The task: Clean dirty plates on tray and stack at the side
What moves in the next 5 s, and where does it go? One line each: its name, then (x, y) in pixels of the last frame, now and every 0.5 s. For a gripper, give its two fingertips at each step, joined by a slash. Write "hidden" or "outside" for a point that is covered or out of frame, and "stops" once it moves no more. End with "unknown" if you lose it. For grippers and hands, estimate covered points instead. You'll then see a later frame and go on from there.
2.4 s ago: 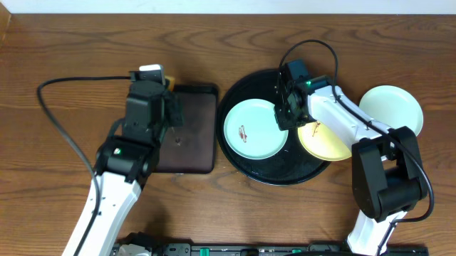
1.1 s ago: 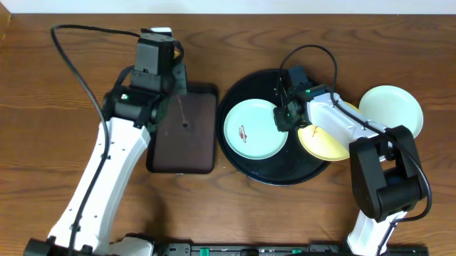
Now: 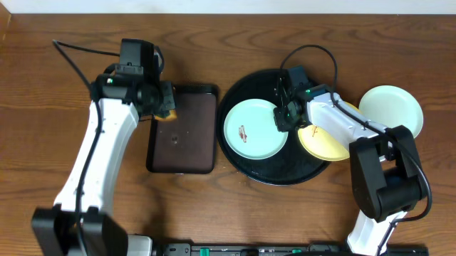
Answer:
green and yellow sponge: (165, 107) (196, 114) (232, 123) (238, 128) (242, 131) (250, 134) (240, 100) (192, 117) (179, 124) stops
pale green plate: (256, 129) (256, 129) (256, 129) (256, 129) (256, 129) (256, 129) (256, 129) (256, 129) (271, 111) (291, 90) (281, 89)
robot's left gripper: (164, 101)/(166, 101) (197, 102)/(198, 102) (234, 112)/(235, 112) (235, 120)/(237, 120) (238, 128)/(240, 128) (251, 131)/(252, 131) (245, 97)/(246, 97) (187, 114)/(188, 114) (173, 122)/(175, 122) stops
robot's right gripper: (282, 123)/(290, 122) (285, 122)/(285, 122) (285, 122)/(285, 122) (285, 122)/(285, 122) (285, 122)/(285, 122) (285, 122)/(285, 122) (285, 122)/(285, 122) (283, 123)/(288, 122) (288, 111)/(288, 111) (324, 76)/(324, 76) (295, 78)/(295, 78)

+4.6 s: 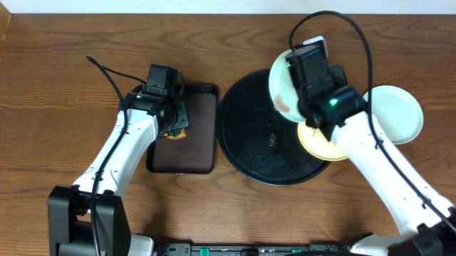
pale green plate: (295, 85) (277, 89) (277, 90) (293, 86) (400, 89) (415, 101) (395, 112) (391, 114) stops
robot's right gripper: (326, 73)/(326, 73) (290, 80)/(290, 80) (284, 82)/(284, 82) (315, 82)/(315, 82) (442, 104)/(442, 104) (435, 127)/(435, 127) (412, 119)/(423, 131) (365, 121)/(378, 125) (366, 133)/(375, 136) (367, 140)/(367, 140) (364, 141)/(368, 143)

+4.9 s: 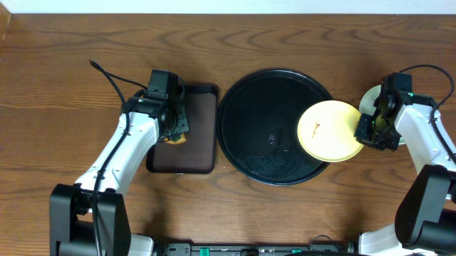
green and yellow sponge: (175, 129) (175, 129) (176, 127) (174, 125) (202, 109) (225, 107) (244, 110) (257, 115) (263, 122) (272, 117) (276, 105)
yellow plate: (331, 131) (327, 128) (313, 113) (288, 116) (285, 120) (284, 122) stops
robot's left gripper: (173, 125)/(174, 125) (173, 125)/(174, 125) (173, 124)/(174, 124) (172, 125)/(174, 125) (195, 99)/(196, 99) (249, 105)/(250, 105) (253, 102)/(254, 102) (255, 102)/(257, 102) (261, 118)/(262, 118) (269, 122)/(270, 122) (279, 96)/(280, 96)
robot's right gripper: (363, 141)/(368, 143) (365, 141)/(365, 141) (343, 118)/(343, 118) (317, 117)/(317, 117) (317, 121)/(317, 121) (308, 124)/(315, 125) (309, 118)/(314, 119) (311, 121)/(311, 121) stops

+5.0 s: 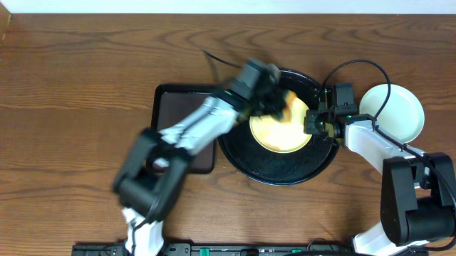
green and yellow sponge: (282, 106) (195, 100) (187, 111) (183, 116) stops
yellow plate: (281, 123) (281, 123) (281, 123) (288, 109) (290, 86) (291, 84) (297, 86) (310, 85) (359, 92) (409, 98) (400, 110)
robot's left gripper: (284, 103)/(285, 103) (189, 96)/(190, 96) (182, 112)/(186, 111) (171, 112)/(196, 110) stops
robot's right gripper: (311, 121)/(311, 121) (310, 121)/(311, 121) (309, 121)/(313, 122) (315, 113)/(315, 113) (323, 72)/(323, 72) (308, 80)/(308, 80) (315, 77)/(315, 77) (327, 79)/(327, 79) (347, 80)/(347, 80) outside (417, 118)/(425, 126)

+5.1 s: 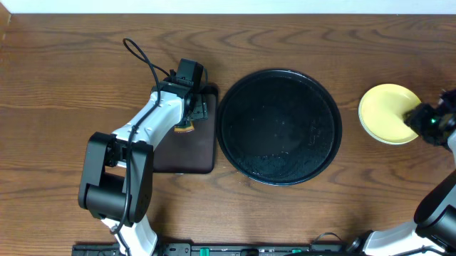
robot's left gripper: (170, 112)/(196, 110) (170, 112)/(196, 110) (170, 112)/(196, 110) (170, 112)/(196, 110) (170, 112)/(196, 110) (170, 112)/(196, 110) (170, 112)/(196, 110) (170, 112)/(196, 110) (170, 112)/(196, 110) (166, 96)/(195, 93) (98, 109)/(137, 98)
robot's right gripper: (405, 113)/(416, 123) (335, 92)/(363, 96) (323, 93)/(351, 95) (331, 86)/(363, 85) (361, 93)/(413, 81) (346, 137)/(398, 126) (331, 145)/(373, 136) (327, 149)/(367, 141) stops

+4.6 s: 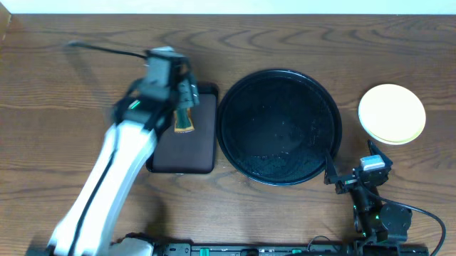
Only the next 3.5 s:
robot's left gripper: (156, 87)/(187, 83) (86, 126)/(125, 114) (96, 141)/(128, 132) (103, 138)/(134, 132) (129, 148)/(156, 142) stops

